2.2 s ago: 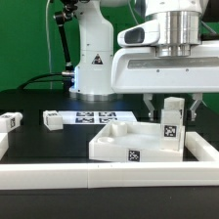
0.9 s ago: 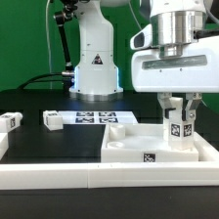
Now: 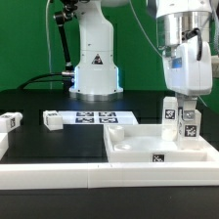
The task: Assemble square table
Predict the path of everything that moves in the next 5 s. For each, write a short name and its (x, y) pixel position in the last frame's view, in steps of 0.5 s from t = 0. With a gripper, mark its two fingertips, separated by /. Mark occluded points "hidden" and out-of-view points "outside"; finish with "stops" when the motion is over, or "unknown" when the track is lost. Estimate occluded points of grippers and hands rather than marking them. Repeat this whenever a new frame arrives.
white square tabletop: (153, 145) (152, 145) (152, 144) (152, 144) (152, 144) (152, 144) (150, 143) (147, 142) (144, 142) stops
white table leg: (189, 130) (189, 130) (188, 130) (188, 130) (188, 130) (188, 130) (185, 130) (180, 130) (175, 130) stops
white table leg: (170, 113) (170, 113) (170, 113) (170, 113) (170, 113) (170, 113) (172, 114) (173, 114) stops
gripper: (185, 117)/(188, 119) (179, 117)/(192, 121) (174, 117)/(203, 120) (170, 116)/(208, 117) (171, 118)/(210, 118) (174, 118)/(208, 118) (179, 118)/(197, 118) (170, 118)/(188, 118) (161, 116)/(196, 117) (158, 103)/(197, 103) (156, 100)/(194, 100)

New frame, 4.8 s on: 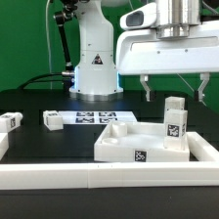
white square tabletop: (144, 142) (144, 142) (144, 142) (144, 142) (144, 142) (144, 142) (144, 142) (143, 142) (143, 142) (140, 141) (139, 141)
white table leg: (175, 130) (175, 130) (175, 130) (175, 130) (175, 130) (175, 130) (175, 130) (175, 129) (174, 129) (171, 129) (170, 129)
white table leg: (174, 114) (174, 114) (174, 114) (174, 114) (174, 114) (174, 114) (174, 114) (174, 114) (173, 114) (170, 113) (169, 113)
gripper: (156, 100)/(194, 100) (133, 99)/(171, 99) (124, 102)/(162, 101) (92, 112)/(127, 114) (86, 114)/(120, 116) (81, 120)/(114, 122) (83, 123)/(116, 125) (82, 133)/(115, 136) (89, 135)/(108, 137) (97, 136)/(100, 136) (97, 136)/(100, 136)

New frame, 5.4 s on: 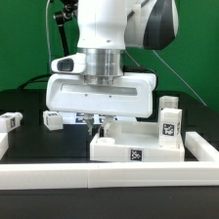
white square tabletop: (139, 141) (135, 138) (128, 136) (121, 133) (117, 135) (112, 137) (123, 140) (140, 143) (149, 145) (152, 145) (152, 145)
white table leg: (170, 128) (170, 123) (167, 118) (162, 114) (154, 111) (143, 110) hidden hidden hidden hidden (173, 115)
white table leg: (168, 112) (155, 109) hidden hidden hidden (88, 107) (98, 109) (111, 112) (116, 114) (118, 115) (118, 115)
gripper: (97, 136)/(99, 136) (94, 136)/(97, 136) (97, 137)/(99, 137) (95, 137)/(97, 136) (109, 143)/(110, 142) (109, 145)/(109, 144) (141, 151)/(141, 150) (144, 152)/(143, 151) (166, 157)/(165, 156) (167, 158)/(162, 152) (158, 127)/(154, 122)

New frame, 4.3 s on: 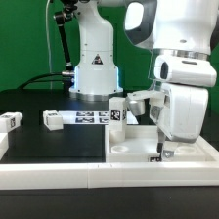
gripper: (165, 157)/(164, 156) (169, 143)/(162, 136) (130, 112)/(131, 110) (122, 114)/(131, 112) (94, 114)/(119, 112) (69, 111)/(100, 109) (47, 111)/(78, 108) (49, 113)/(80, 110) (53, 118)/(83, 114) (47, 119)/(76, 116) (48, 121)/(76, 116)

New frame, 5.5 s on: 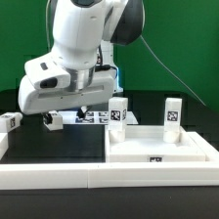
white table leg: (53, 120) (53, 120) (53, 120) (53, 120) (53, 120) (53, 120) (53, 120) hidden (54, 105) (53, 100) (47, 99)
gripper: (50, 123)/(77, 118) (49, 123)/(76, 117) (45, 124)/(72, 117) (33, 127)/(61, 121) (35, 127)/(63, 123) (38, 126)/(65, 121) (43, 127)/(61, 124) (47, 125)/(59, 122) (48, 109)/(61, 107) (46, 104)/(60, 102) (42, 100)/(56, 99)

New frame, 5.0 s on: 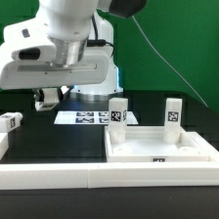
white table leg: (47, 99) (47, 100) (50, 105) (66, 107) (88, 102) (106, 99) (113, 104) (120, 109) (136, 109) (154, 106) (165, 109)
gripper: (42, 100)/(56, 99) (42, 97)/(57, 96) (41, 96)/(56, 97) (66, 95)/(82, 96) (72, 95)/(87, 95) (104, 85)/(120, 85) (98, 90)/(114, 91) (110, 92)/(127, 93) (135, 95)/(150, 95) (145, 90)/(161, 90) (161, 93)/(177, 93)

